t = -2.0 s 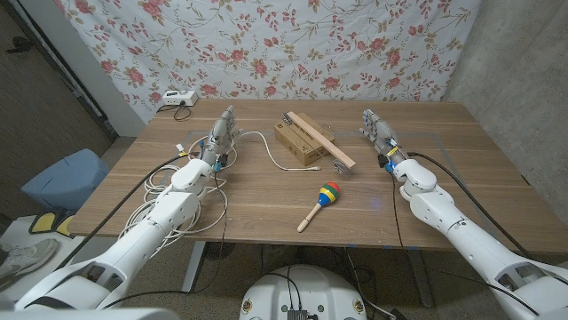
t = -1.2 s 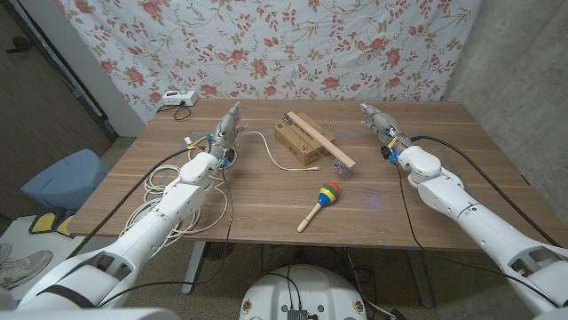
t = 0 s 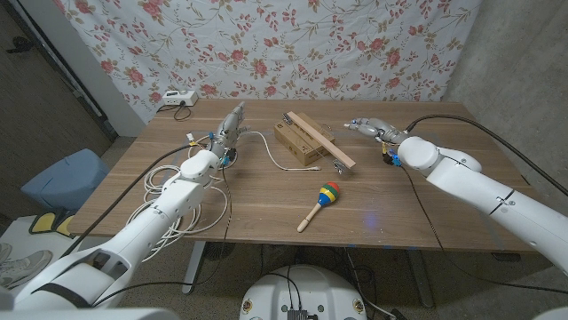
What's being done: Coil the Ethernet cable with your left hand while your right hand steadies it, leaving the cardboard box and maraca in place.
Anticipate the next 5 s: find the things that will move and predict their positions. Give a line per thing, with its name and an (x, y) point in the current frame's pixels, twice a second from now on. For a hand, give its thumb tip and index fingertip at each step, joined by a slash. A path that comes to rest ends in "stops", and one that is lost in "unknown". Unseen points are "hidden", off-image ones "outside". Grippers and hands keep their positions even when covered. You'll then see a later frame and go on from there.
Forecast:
wooden clip hanger: (319, 141) (319, 141) (319, 141) (319, 141) (318, 141) (317, 141) (314, 141) (311, 141) (315, 132) (320, 123) (325, 116)
left robot hand: (248, 129)/(243, 101) (248, 130)/(243, 103) (246, 130)/(242, 104) (245, 131)/(240, 105) (243, 132)/(238, 106) (241, 132)/(236, 107) (240, 132)/(235, 107) (240, 131)/(237, 107) (243, 131)/(244, 111) (246, 130)/(251, 115) (255, 120)/(248, 108)
right robot hand: (354, 132)/(344, 124) (349, 139)/(339, 134) (344, 145)/(335, 142) (339, 150)/(330, 147) (336, 153)/(328, 147) (333, 154)/(330, 144) (332, 154)/(332, 141) (335, 153)/(336, 138) (339, 146)/(341, 132) (343, 140)/(347, 127) (348, 136)/(354, 122)

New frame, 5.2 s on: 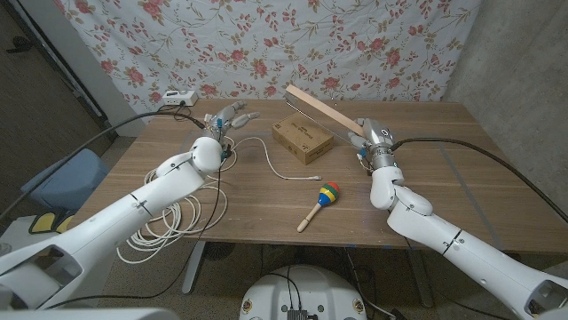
wooden clip hanger: (328, 113) (333, 112) (337, 111) (337, 110) (337, 109) (337, 108) (337, 107) (339, 106) (341, 104) (339, 106) (334, 110)
left robot hand: (259, 115)/(246, 104) (265, 124)/(261, 108) (268, 133)/(271, 116) (267, 139)/(270, 127) (266, 146)/(270, 139) (265, 147)/(270, 141) (265, 146)/(270, 141) (261, 140)/(268, 135) (254, 128)/(264, 120) (251, 108)/(259, 97) (253, 87)/(259, 73)
right robot hand: (350, 135)/(357, 121) (355, 136)/(362, 121) (358, 136)/(365, 122) (358, 135)/(366, 121) (358, 134)/(366, 121) (358, 133)/(367, 120) (358, 132)/(367, 120) (359, 130)/(368, 119) (360, 128)/(370, 117) (359, 130)/(368, 118) (355, 133)/(362, 121)

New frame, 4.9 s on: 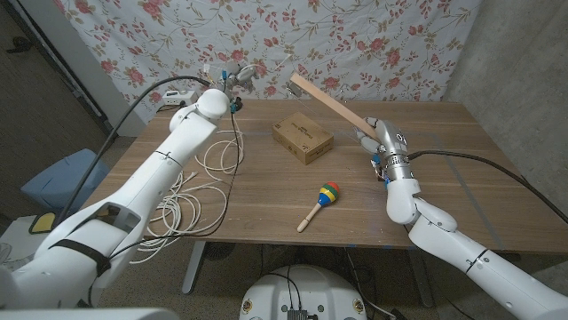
wooden clip hanger: (336, 108) (323, 115) (309, 122) (294, 125) (286, 124) (287, 118) (284, 115) (278, 117) (280, 114) (289, 104) (291, 100)
white Ethernet cable: (184, 189) (186, 187) (189, 185) (192, 183) stops
left robot hand: (250, 90)/(256, 76) (265, 75)/(271, 61) (280, 61)/(287, 47) (297, 50)/(305, 36) (318, 43)/(327, 27) (314, 41)/(323, 24) (303, 42)/(312, 25) (300, 42)/(308, 25) (298, 42)/(306, 25) (296, 41)/(304, 25) (301, 42)/(309, 26)
right robot hand: (358, 132)/(365, 120) (346, 137)/(353, 123) (335, 141)/(340, 126) (322, 141)/(327, 126) (311, 136)/(315, 123) (313, 132)/(317, 117) (310, 129)/(313, 114) (302, 130)/(305, 114) (304, 127)/(308, 112) (314, 119)/(320, 107) (317, 117)/(323, 104)

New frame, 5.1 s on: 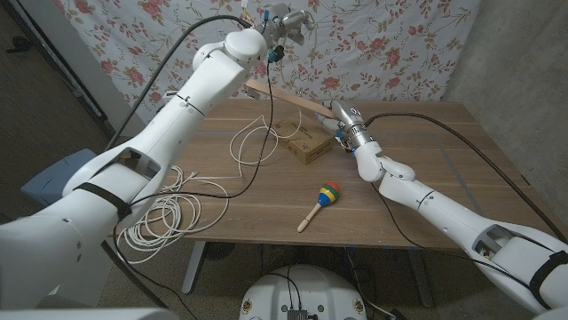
wooden clip hanger: (291, 100) (303, 92) (324, 76) (337, 71) (343, 61) (349, 51) (325, 62) (300, 81) (290, 90) (286, 92) (276, 118)
white Ethernet cable: (195, 180) (197, 179) (203, 174) (205, 172) (209, 171) (213, 171) (210, 173) (205, 176) stops
left robot hand: (302, 43)/(311, 27) (303, 47)/(311, 28) (285, 45)/(294, 30) (278, 54)/(286, 33) (268, 63)/(274, 44) (258, 72)/(262, 55) (257, 69)/(262, 53) (260, 60)/(267, 46) (261, 50)/(266, 35) (262, 40)/(266, 23) (275, 35)/(280, 19)
right robot hand: (318, 116)/(323, 104) (327, 112)/(334, 101) (343, 106)/(353, 95) (351, 102)/(362, 92) (353, 94)/(366, 86) (356, 85)/(370, 79) (342, 93)/(354, 82) (327, 108)/(337, 95) (319, 116)/(327, 103) (312, 120)/(319, 105) (304, 135)/(305, 116)

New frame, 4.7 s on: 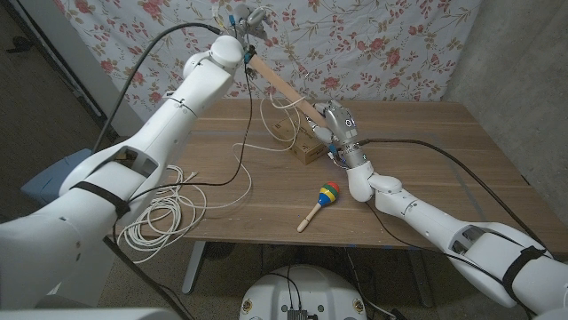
wooden clip hanger: (286, 92) (272, 132) (265, 136) (270, 125) (274, 115) (279, 105) (280, 102) (281, 100) (282, 97) (279, 92) (277, 87)
white Ethernet cable: (201, 175) (201, 177) (200, 178) (198, 183) (197, 188) stops
left robot hand: (265, 37)/(270, 22) (280, 33)/(286, 18) (293, 30)/(299, 16) (306, 30)/(312, 13) (318, 31)/(324, 12) (317, 42)/(324, 21) (297, 64)/(299, 48) (277, 87)/(274, 74) (260, 106)/(254, 97) (266, 111)/(265, 100) (273, 115)/(275, 102)
right robot hand: (309, 122)/(316, 106) (302, 141)/(299, 122) (294, 145)/(291, 125) (297, 137)/(297, 119) (301, 129)/(303, 113) (306, 122)/(308, 106) (307, 120)/(310, 104) (309, 118)/(311, 102) (310, 116)/(312, 99) (307, 113)/(309, 96) (304, 109)/(307, 93)

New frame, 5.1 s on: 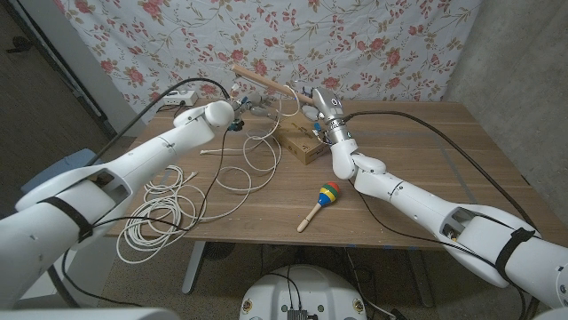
wooden clip hanger: (276, 86) (273, 85) (273, 86) (275, 86) (280, 86) (286, 90) (288, 98) (291, 104) (282, 98) (273, 92) (276, 100)
white Ethernet cable: (196, 190) (196, 190) (196, 190) (196, 190) (195, 188) (193, 185) (192, 182) (193, 180) (194, 178) stops
left robot hand: (274, 116)/(278, 103) (283, 122)/(288, 108) (287, 123)/(290, 112) (278, 110)/(281, 101) (267, 100)/(272, 91) (260, 90)/(265, 77) (258, 83)/(265, 72) (255, 76)/(262, 65) (263, 71)/(270, 59) (271, 66)/(279, 53) (265, 60)/(281, 52)
right robot hand: (303, 108)/(306, 92) (300, 108)/(304, 92) (300, 108)/(304, 92) (302, 108)/(306, 92) (306, 108)/(310, 91) (311, 109)/(313, 93) (313, 114)/(317, 100) (316, 118)/(319, 104) (305, 118)/(307, 103) (294, 118)/(296, 102) (296, 123)/(297, 105)

